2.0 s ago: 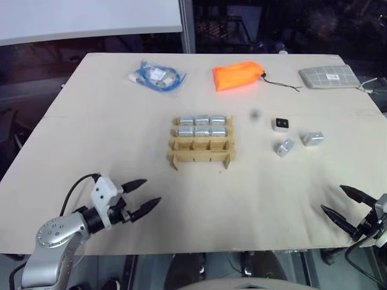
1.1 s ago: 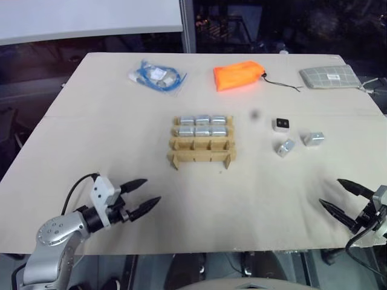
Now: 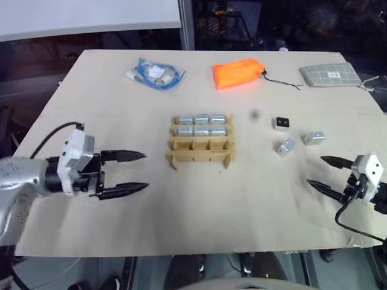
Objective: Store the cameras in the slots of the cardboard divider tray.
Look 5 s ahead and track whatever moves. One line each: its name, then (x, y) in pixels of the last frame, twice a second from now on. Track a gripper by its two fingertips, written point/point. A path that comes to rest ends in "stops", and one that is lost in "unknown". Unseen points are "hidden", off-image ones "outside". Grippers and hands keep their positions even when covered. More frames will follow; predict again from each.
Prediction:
small silver camera: (285, 147) (285, 147) (285, 146) (284, 144) (284, 142) (273, 131) (223, 127) (186, 128) (178, 133) (175, 139) (177, 141)
small silver camera: (314, 138) (315, 138) hidden hidden hidden (308, 134) stops
silver camera with black face: (281, 124) (281, 123) (281, 123) (279, 122) (277, 122) (275, 121) hidden hidden (274, 121) stops
left gripper: (146, 156)/(149, 184) (163, 141)/(159, 173) (161, 133)/(160, 165) (158, 133)/(158, 166) (157, 134)/(158, 167) (157, 134)/(158, 167) (141, 130)/(146, 160) (124, 129)/(132, 157) (116, 131)/(124, 159) stops
right gripper: (320, 157)/(307, 180) (307, 130)/(301, 157) (285, 132)/(295, 158) (279, 135)/(290, 154) (279, 136)/(286, 149) (272, 124)/(274, 135) (229, 120)/(224, 134) (193, 120)/(187, 133) (184, 126)/(180, 138) (181, 132)/(176, 144) (182, 134)/(179, 146)

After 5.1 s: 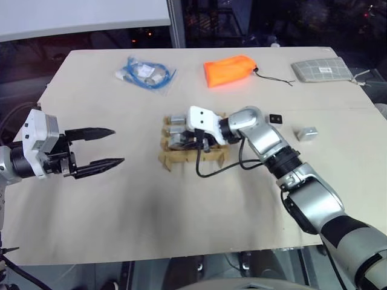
small silver camera: (307, 134) (307, 134) hidden hidden (309, 134) (308, 133) (309, 131) (278, 121) (219, 117) (188, 134) (193, 138)
left gripper: (115, 132)/(125, 159) (116, 131)/(125, 158) (137, 126)/(143, 155) (164, 122)/(168, 152) (190, 118)/(191, 151) (186, 120)/(188, 153) (182, 121)/(185, 154) (164, 119)/(170, 151) (136, 120)/(143, 149) (119, 122)/(127, 150) (120, 122)/(127, 150)
right gripper: (183, 134)/(180, 146) (183, 129)/(180, 156) (233, 121)/(226, 147) (292, 116)/(281, 139) (323, 123)/(314, 146) (315, 123)/(314, 145) (306, 126)/(309, 136) (276, 116)/(277, 127) (225, 110)/(223, 122) (194, 128)/(193, 139) (197, 131)/(196, 144)

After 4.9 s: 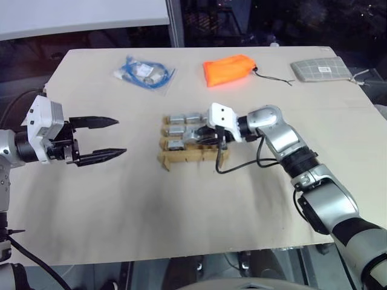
left gripper: (119, 122)/(127, 150) (122, 123)/(129, 152) (123, 124)/(130, 152) (124, 125)/(131, 153) (125, 124)/(132, 152) (126, 121)/(133, 149) (126, 118)/(134, 147) (126, 122)/(133, 150) (126, 123)/(133, 151) (139, 118)/(144, 147) (151, 114)/(155, 143)
right gripper: (197, 130)/(196, 143) (198, 132)/(198, 149) (196, 130)/(195, 150) (194, 131)/(192, 145) (193, 130)/(190, 142) (193, 129)/(189, 140) (193, 127)/(189, 138) (195, 131)/(191, 142) (193, 128)/(189, 147) (226, 123)/(218, 135) (258, 117)/(246, 124)

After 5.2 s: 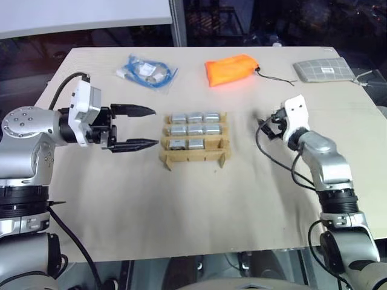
small silver camera: (177, 145) (176, 145) (177, 145) (177, 145) (178, 144) (178, 144) (180, 144) (182, 143) (184, 142) stops
small silver camera: (196, 144) (195, 144) (195, 144) (195, 144) (196, 144) (197, 143) (198, 143) (201, 143) (203, 142) stops
silver camera with black face: (275, 121) (274, 121) (268, 113) (242, 111) (217, 114) (212, 111) (211, 111) (210, 120) (217, 132) (225, 136) (221, 142)
left gripper: (156, 112)/(159, 141) (157, 103)/(162, 133) (164, 99)/(171, 126) (186, 101)/(194, 115) (203, 105)/(212, 107) (204, 105)/(212, 106) (202, 102)/(209, 106) (205, 109)/(212, 118) (218, 121)/(223, 133) (226, 126)/(231, 138) (223, 118)/(227, 136)
right gripper: (272, 115)/(258, 120) (276, 115)/(264, 121) (272, 108)/(259, 115) (244, 104)/(234, 119) (216, 102)/(210, 125) (213, 95)/(204, 124) (233, 98)/(221, 133) (270, 118)/(260, 153) (284, 128)/(276, 167) (282, 127)/(273, 165) (283, 127)/(273, 164)

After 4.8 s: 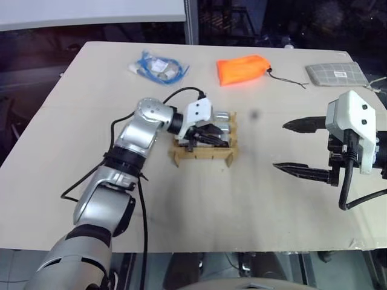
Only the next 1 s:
left gripper: (223, 132)/(227, 144) (222, 97)/(226, 123) (158, 151)/(171, 172)
right gripper: (282, 126)/(273, 164) (284, 128)/(274, 166) (310, 153)/(293, 176)

